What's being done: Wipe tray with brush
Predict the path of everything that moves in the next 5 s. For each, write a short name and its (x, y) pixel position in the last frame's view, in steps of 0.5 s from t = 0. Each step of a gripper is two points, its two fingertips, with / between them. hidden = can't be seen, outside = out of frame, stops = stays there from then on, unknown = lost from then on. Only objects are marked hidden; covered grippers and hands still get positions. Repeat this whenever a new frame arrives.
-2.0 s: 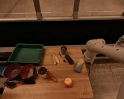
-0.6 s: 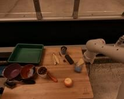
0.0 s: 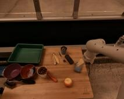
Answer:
robot's right gripper: (78, 67)/(89, 63) (71, 68)/(80, 61) (62, 64)/(69, 55) (50, 66)/(55, 55) (50, 66)/(56, 55) (47, 65)/(52, 54) (34, 65)/(37, 53) (27, 72)/(27, 59) (27, 72)/(27, 60) (20, 83)/(21, 69) (16, 87)/(16, 73)

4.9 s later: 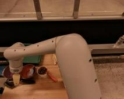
red bowl: (28, 72) (28, 72) (28, 72) (28, 72) (28, 72) (28, 72) (29, 71) (29, 71) (30, 70) (31, 70) (32, 70)
white packet: (32, 72) (32, 72) (32, 72) (32, 72) (32, 72) (32, 72) (33, 72) (33, 70) stops
robot's right gripper: (16, 87)/(16, 73) (16, 86)/(16, 73) (18, 89)/(18, 77) (18, 89)/(18, 77) (16, 90)/(16, 78) (16, 90)/(16, 78) (18, 90)/(18, 78) (19, 90)/(18, 79) (19, 90)/(18, 80) (18, 88)/(18, 83) (18, 85)/(17, 84)

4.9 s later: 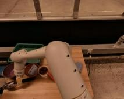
black-handled brush: (19, 83) (18, 81) (17, 77) (22, 67) (30, 57) (33, 53) (36, 52) (36, 47) (38, 47) (38, 52) (38, 53)
robot's right gripper: (18, 85)/(18, 84) (17, 84)/(17, 84) (15, 82)/(15, 81) (22, 71)/(22, 71) (31, 59)/(31, 58) (33, 57)/(33, 56) (35, 55)/(35, 55) (35, 50)/(35, 50) (35, 55)/(35, 55) (37, 56)/(37, 55) (37, 57)/(37, 56)

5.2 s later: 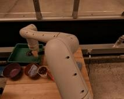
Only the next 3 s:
black-handled brush: (38, 53) (36, 52) (36, 52) (38, 53) (39, 52) (37, 52) (35, 52)
robot's right gripper: (37, 57)/(37, 56) (35, 55)/(35, 55) (35, 56)/(35, 55) (36, 56)/(36, 56) (37, 56)/(37, 55) (35, 55)/(35, 54) (34, 56)/(34, 56)

